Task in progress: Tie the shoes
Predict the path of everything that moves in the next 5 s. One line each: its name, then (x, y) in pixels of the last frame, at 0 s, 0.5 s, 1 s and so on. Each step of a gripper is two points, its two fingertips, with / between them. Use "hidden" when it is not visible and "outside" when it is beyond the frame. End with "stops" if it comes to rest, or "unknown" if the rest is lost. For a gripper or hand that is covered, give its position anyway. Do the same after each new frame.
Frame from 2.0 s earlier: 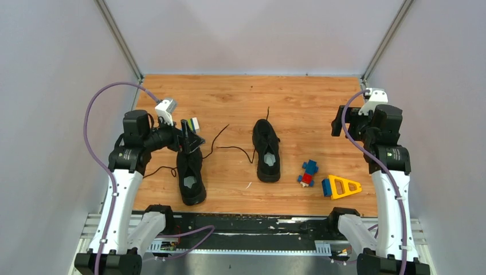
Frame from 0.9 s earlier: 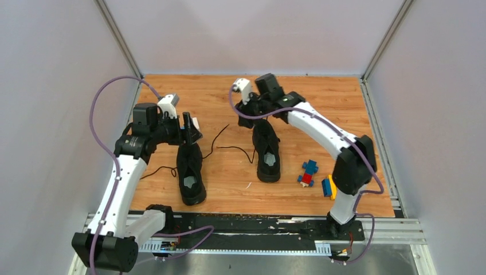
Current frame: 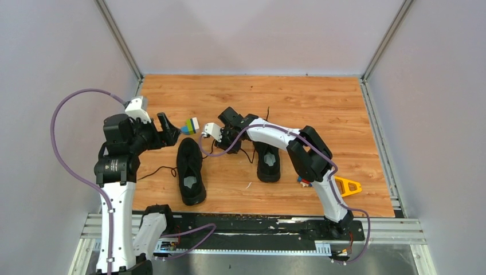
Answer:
robot's left gripper: (160, 132)/(179, 129) (160, 134)/(179, 131) (161, 136)/(180, 133) (164, 138)/(182, 135) (165, 140)/(182, 137) (171, 141)/(185, 137) (208, 123)/(220, 129) (224, 128)/(234, 127) (199, 128)/(212, 124) (195, 125)/(209, 124) (196, 128)/(209, 127)
robot's right gripper: (230, 153)/(230, 150) (225, 151)/(226, 148) (226, 151)/(226, 151) (226, 146)/(228, 141) (229, 147)/(230, 143) (236, 141)/(236, 141) (243, 107)/(243, 107) (252, 115)/(257, 113) (241, 125)/(246, 124) (244, 127)/(247, 126) (247, 126)/(249, 125)

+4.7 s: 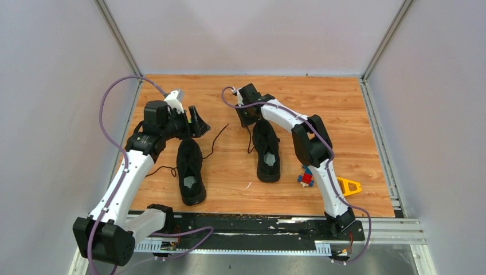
robot's left gripper: (196, 128)/(209, 127) (196, 128)/(209, 127) (196, 127)/(210, 126) (214, 137)/(225, 137) (221, 141)/(232, 139) (233, 151)/(243, 149) (237, 143)/(249, 138) (243, 142)/(252, 139) (243, 158)/(254, 167) (246, 148)/(253, 159) (248, 142)/(254, 153)
robot's right gripper: (244, 126)/(247, 125) (248, 126)/(251, 124) (249, 126)/(249, 126) (243, 128)/(243, 127) (249, 126)/(252, 124) (262, 117)/(267, 114) (281, 101)/(290, 97) (290, 96)/(304, 91) (292, 94)/(307, 88) (295, 90)/(310, 86) (292, 91)/(305, 89)

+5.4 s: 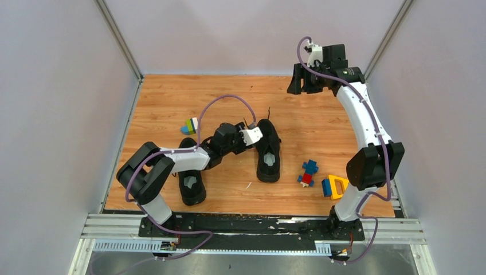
robot's left gripper: (241, 130)/(247, 141) (243, 122)/(249, 133) (253, 122)/(257, 135) (262, 120)/(263, 133) (266, 122)/(266, 134) (266, 122)/(266, 135) (248, 131)/(249, 148) (225, 124)/(237, 130) (236, 124)/(242, 111) (248, 124)/(251, 110) (253, 127)/(255, 117)
robot's right gripper: (288, 91)/(301, 90) (268, 106)/(276, 115) (252, 113)/(258, 126) (249, 124)/(258, 136) (241, 129)/(250, 143) (243, 136)/(243, 136) (247, 114)/(248, 114) (256, 118)/(256, 118) (255, 114)/(255, 114) (250, 117)/(251, 117) (252, 118)/(252, 118)

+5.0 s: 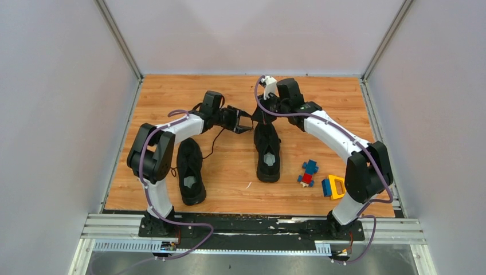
black lace-up shoe: (267, 150) (267, 150) (267, 150) (267, 150) (267, 151) (265, 152) (253, 162) (252, 163) (253, 163) (256, 161) (257, 157)
robot's left gripper: (253, 127)/(255, 117) (253, 128)/(255, 119) (256, 124)/(256, 123) (254, 120)/(254, 120) (250, 126)/(250, 126) (241, 130)/(241, 130) (233, 137)/(233, 137) (228, 147)/(228, 147) (230, 157)/(230, 157) (237, 152)/(237, 152) (245, 129)/(245, 129)
robot's right gripper: (252, 119)/(252, 118) (252, 123)/(252, 123) (251, 130)/(251, 130) (266, 129)/(271, 128) (283, 121)/(288, 122) (275, 141)/(281, 143) (262, 144)/(269, 145) (267, 124)/(274, 124) (264, 127)/(269, 128) (267, 136)/(267, 136) (277, 114)/(278, 114)

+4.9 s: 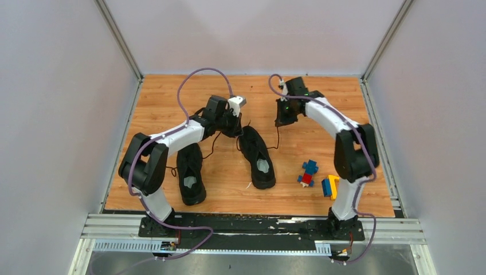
robot's left gripper: (243, 133)/(243, 133) (253, 127)/(253, 127) (259, 127)/(259, 127) (259, 130)/(259, 130) (260, 133)/(260, 133) (261, 135)/(261, 135) (261, 136)/(261, 136) (260, 135)/(261, 138) (262, 132)/(263, 136) (264, 128)/(265, 129) (263, 129)/(264, 130)
robot's right gripper: (275, 126)/(276, 126) (268, 117)/(269, 117) (259, 118)/(260, 118) (255, 122)/(255, 122) (255, 125)/(258, 124) (264, 126)/(266, 118) (268, 136)/(266, 126) (267, 132)/(267, 132) (265, 134)/(265, 134) (266, 132)/(266, 132) (268, 130)/(268, 130)

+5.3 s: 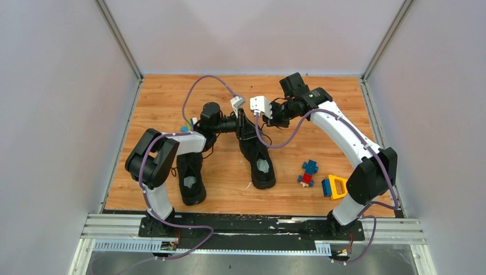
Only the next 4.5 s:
robot's right gripper: (267, 126)/(267, 126) (260, 146)/(260, 145) (256, 142)/(256, 142) (255, 141)/(255, 141) (257, 143)/(257, 143) (266, 150)/(265, 143) (275, 155)/(274, 146) (270, 154)/(270, 147) (268, 156)/(267, 154) (274, 152)/(274, 151)

